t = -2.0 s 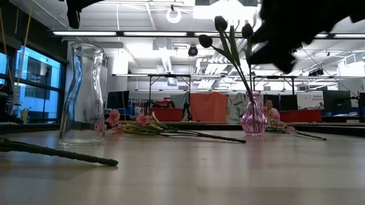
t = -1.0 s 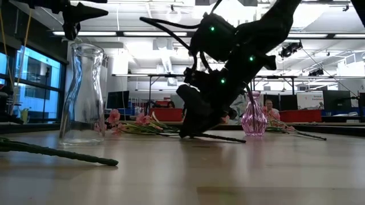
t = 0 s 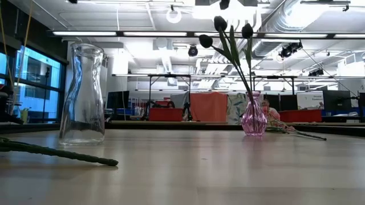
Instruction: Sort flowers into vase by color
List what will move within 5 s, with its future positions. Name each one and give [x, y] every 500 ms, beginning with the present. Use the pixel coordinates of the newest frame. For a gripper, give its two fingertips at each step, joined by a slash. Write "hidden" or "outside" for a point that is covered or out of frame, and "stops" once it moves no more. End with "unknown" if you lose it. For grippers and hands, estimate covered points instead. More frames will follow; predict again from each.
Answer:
pink blossom bunch: hidden hidden hidden hidden hidden [88, 10] [95, 20] [94, 33] [106, 41] stops
robot's left gripper: outside outside outside outside outside outside outside [68, 16]/outside [17, 13]/outside [32, 15]/outside [30, 8]/outside
robot's right gripper: outside outside outside outside outside outside outside outside outside/[220, 17] outside/[240, 27] [61, 75]/[109, 99]

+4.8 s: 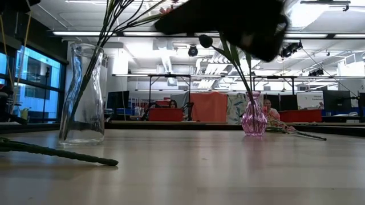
robot's left gripper: [31, 11]/outside [30, 7]/outside [32, 7]/outside outside outside outside outside outside outside outside outside
robot's right gripper: outside/[149, 62] outside/[50, 111] [12, 132]/[59, 130] [27, 164]/[46, 161] [140, 95]/[141, 95] outside outside outside outside outside outside

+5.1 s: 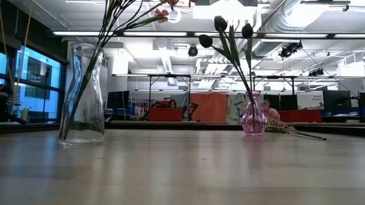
flower bunch with thick green stem: hidden hidden hidden hidden [70, 7] [77, 14] [77, 24] [77, 32] [79, 39] [80, 44] [80, 44]

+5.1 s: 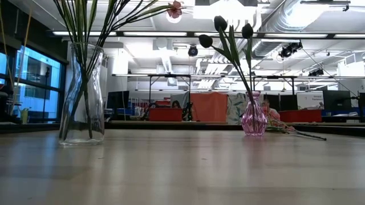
pink blossom bunch: [282, 126] [282, 126] [282, 126] [282, 126] [282, 126] [283, 126] [283, 126] [284, 126] [277, 101] [269, 41] [276, 6]
dark tulip: [250, 67] [250, 67] [250, 67] [250, 67] [250, 67] [250, 67] [250, 67] [250, 67] [250, 63] [258, 60] [268, 55]
robot's left gripper: outside [151, 1]/outside [140, 16]/[145, 9] [131, 11]/[135, 3] [133, 8]/outside [134, 6]/outside [134, 5]/outside [134, 5]/outside outside outside outside
robot's right gripper: outside [262, 14]/[273, 16] [267, 76]/[280, 80] [272, 110]/[288, 114] [272, 118]/[289, 122] [278, 126]/[295, 130] [273, 129]/[290, 133] [280, 135]/[291, 136] [280, 118]/[281, 118] [271, 46]/[271, 46] outside

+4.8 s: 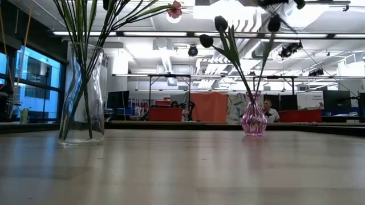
pink blossom bunch: [275, 9] [277, 2] hidden hidden hidden hidden hidden hidden [86, 9] [90, 11] [95, 14]
robot's right gripper: [262, 5]/[262, 5] outside outside outside outside outside outside outside outside outside outside

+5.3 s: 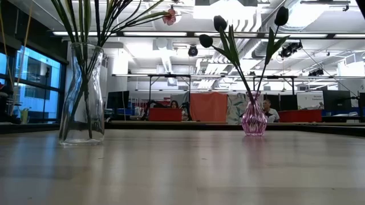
pink blossom bunch: [111, 42] [114, 43] [116, 44] [117, 46] [113, 44] stops
pink blossom bunch: [97, 16] [91, 23] [90, 26] [98, 41] [95, 43] stops
robot's left gripper: outside outside outside outside outside outside outside [88, 14]/[88, 13] [90, 27]/[90, 27] [91, 31]/[91, 31] [91, 31]/[91, 31]
robot's right gripper: outside outside outside outside outside outside outside outside outside [278, 17]/[278, 17] [286, 38]/[286, 38]

